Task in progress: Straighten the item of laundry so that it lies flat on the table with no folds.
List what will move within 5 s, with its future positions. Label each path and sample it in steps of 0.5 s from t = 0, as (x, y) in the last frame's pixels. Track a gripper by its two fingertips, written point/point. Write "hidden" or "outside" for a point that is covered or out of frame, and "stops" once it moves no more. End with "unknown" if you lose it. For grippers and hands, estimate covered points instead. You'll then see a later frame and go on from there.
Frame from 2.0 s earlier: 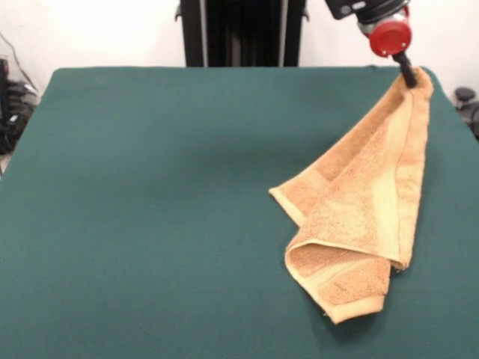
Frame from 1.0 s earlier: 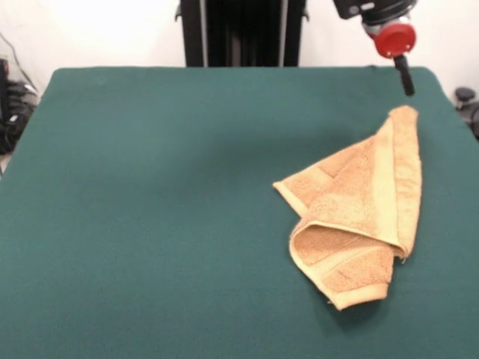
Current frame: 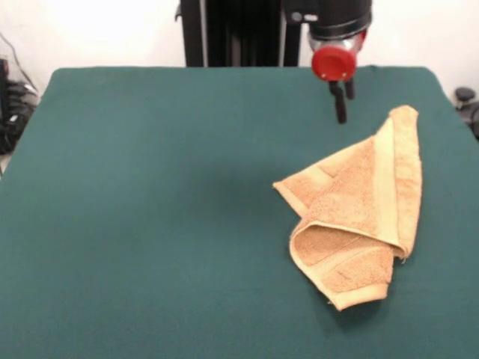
robot gripper: (342, 122)/(350, 98) (321, 155)/(334, 129) (305, 181)/(319, 154) (288, 190)/(304, 163) (279, 196)/(296, 168) (276, 200)/(293, 172) (274, 201)/(292, 173) (275, 201)/(294, 174) (281, 195)/(288, 185) stops

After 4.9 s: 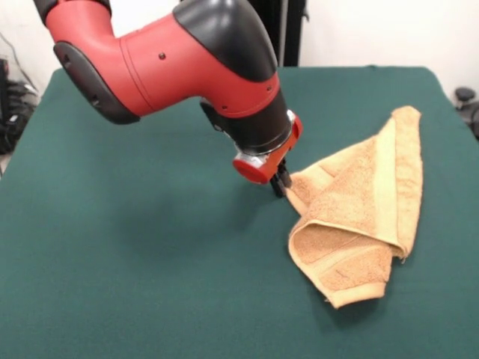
orange towel: (360, 210) (358, 212) (334, 212) (307, 210) (259, 206) (175, 209) (98, 216) (42, 207) (30, 232) (27, 244) (29, 252)
robot gripper: (281, 195)/(288, 185) (277, 197)/(284, 186) (249, 197)/(255, 187) (222, 197)/(227, 186) (177, 197)/(181, 186) (87, 209)/(91, 198) (7, 203)/(12, 191) outside outside outside outside

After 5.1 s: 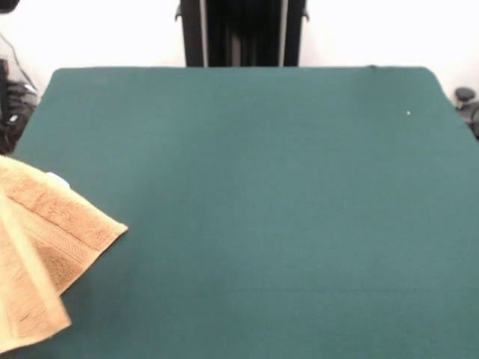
robot gripper: outside outside outside outside (13, 161)/(29, 131) (65, 176)/(81, 144) (121, 196)/(133, 163) (138, 206)/(147, 172) (126, 223)/(135, 189) (118, 235)/(128, 204) (123, 248)/(132, 217)

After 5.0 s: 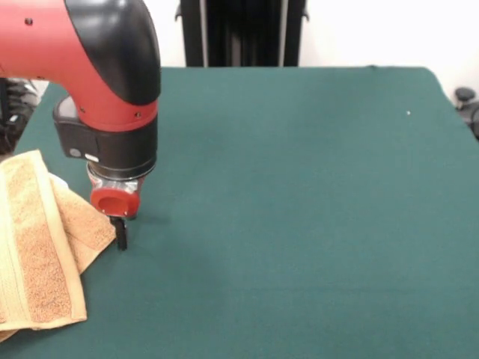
orange towel: (33, 248) (33, 248) (33, 248) (33, 248) (33, 248) (33, 248) (33, 247) (31, 245) (31, 245) (37, 244) (58, 236)
robot gripper: (123, 248)/(132, 217) (122, 253)/(130, 220) (127, 252)/(134, 219) (131, 248)/(137, 215) (120, 243)/(126, 211) (98, 243)/(106, 210) (94, 242)/(101, 215) (91, 236)/(95, 222) (90, 236)/(94, 223) (97, 225)/(102, 212) (121, 203)/(127, 189)

